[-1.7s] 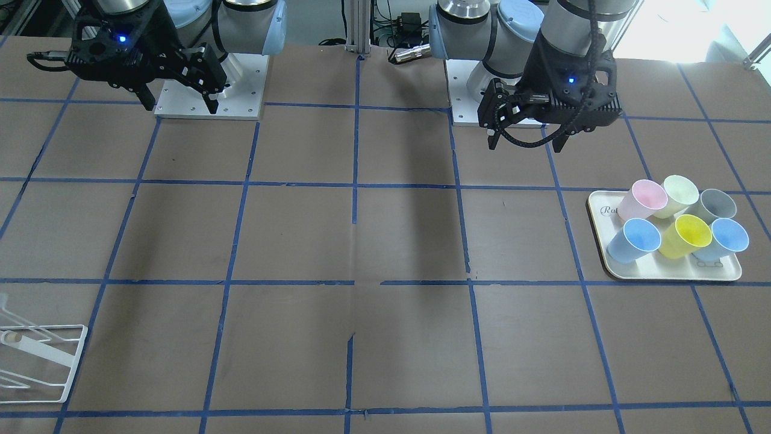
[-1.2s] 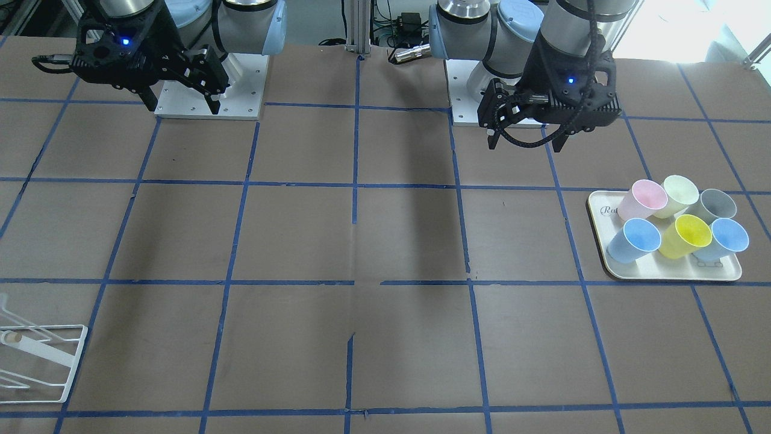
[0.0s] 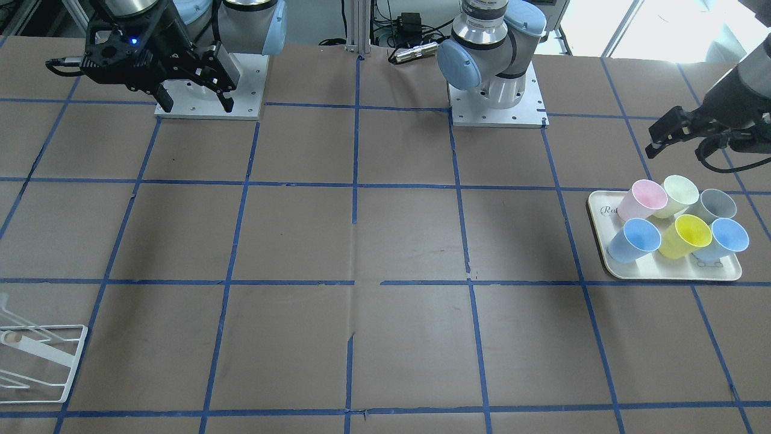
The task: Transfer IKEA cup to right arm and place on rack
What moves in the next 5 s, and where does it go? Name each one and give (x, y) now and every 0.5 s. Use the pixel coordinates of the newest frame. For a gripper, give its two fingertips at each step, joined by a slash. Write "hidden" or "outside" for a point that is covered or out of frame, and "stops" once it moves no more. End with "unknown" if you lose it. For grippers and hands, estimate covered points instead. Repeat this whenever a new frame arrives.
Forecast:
grey plastic cup: (712, 207) (712, 207) (712, 207) (712, 207) (712, 206) (714, 203) (720, 196) (730, 186) (729, 170) (687, 131) (614, 117)
robot's left gripper: (692, 156)/(646, 154) (736, 162)/(693, 159) (760, 175)/(719, 171) (755, 196)/(718, 191) (750, 206)/(715, 201) (740, 207)/(713, 203) (726, 203)/(723, 203) (736, 199)/(734, 198) (764, 166)/(762, 166) (716, 129)/(716, 128) (620, 131)/(620, 130)
robot's right gripper: (227, 112)/(173, 113) (231, 114)/(177, 115) (232, 115)/(179, 116) (239, 115)/(187, 118) (268, 108)/(224, 120) (280, 98)/(244, 118) (261, 101)/(231, 123) (260, 92)/(247, 122) (265, 72)/(273, 111) (281, 59)/(287, 105) (286, 61)/(292, 109)

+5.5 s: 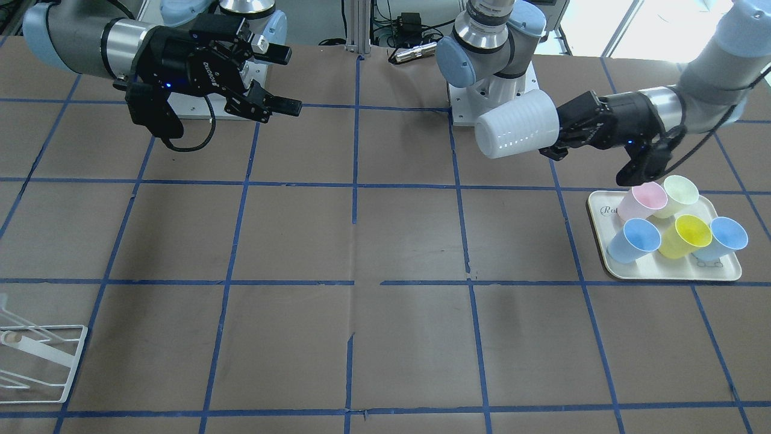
grey plastic cup: (517, 125) (442, 99) (378, 78) (357, 73) (351, 71) (345, 69) (336, 70) (325, 73) (314, 77) (278, 102) (231, 128)
robot's left gripper: (512, 139)/(513, 137) (431, 114)/(431, 112) (381, 97)/(381, 95) (358, 92)/(358, 90) (346, 91)/(346, 89) (344, 91)/(344, 87) (352, 108)/(351, 59) (383, 109)/(385, 51) (444, 108)/(450, 52) (484, 130)/(471, 83) (508, 153)/(469, 128)
robot's right gripper: (288, 62)/(299, 109) (289, 62)/(305, 104) (292, 66)/(310, 100) (299, 73)/(315, 101) (311, 69)/(324, 93) (316, 71)/(327, 91) (315, 72)/(325, 91) (304, 76)/(316, 94) (275, 90)/(287, 108) (256, 116)/(243, 126) (210, 135)/(185, 136)

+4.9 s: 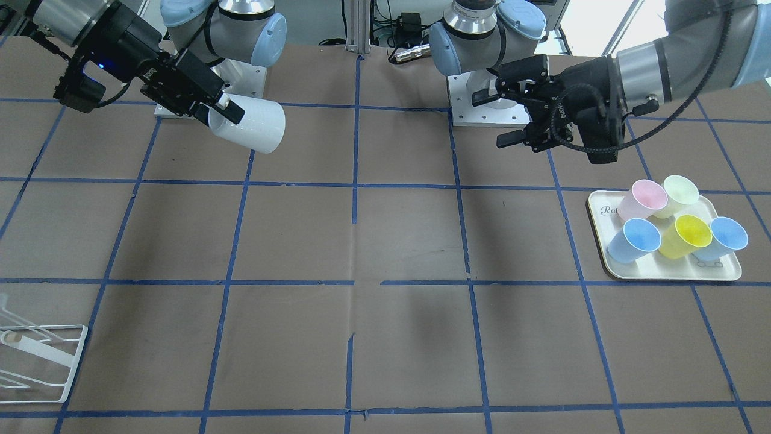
grey plastic cup: (248, 123) (171, 148) (93, 173) (44, 218) (21, 251) (10, 266) (1, 281) (0, 293) (6, 298) (10, 302) (15, 307)
robot's left gripper: (503, 151)/(469, 122) (532, 156)/(481, 139) (551, 148)/(493, 146) (563, 153)/(505, 154) (568, 154)/(511, 153) (555, 152)/(497, 149) stops
robot's right gripper: (222, 130)/(199, 133) (161, 152)/(128, 149) (104, 176)/(65, 169) (38, 221)/outside (8, 254)/outside outside outside outside outside outside (6, 318)/outside

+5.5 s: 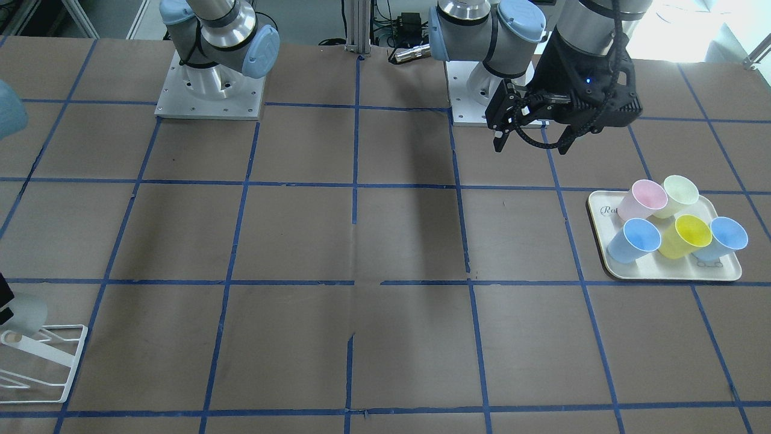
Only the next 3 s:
robot's right gripper: (8, 322)/outside (7, 321)/outside (9, 289)/outside (71, 193)/(20, 183) (164, 142)/(106, 140) (195, 104)/(137, 107) (216, 96)/(158, 101)

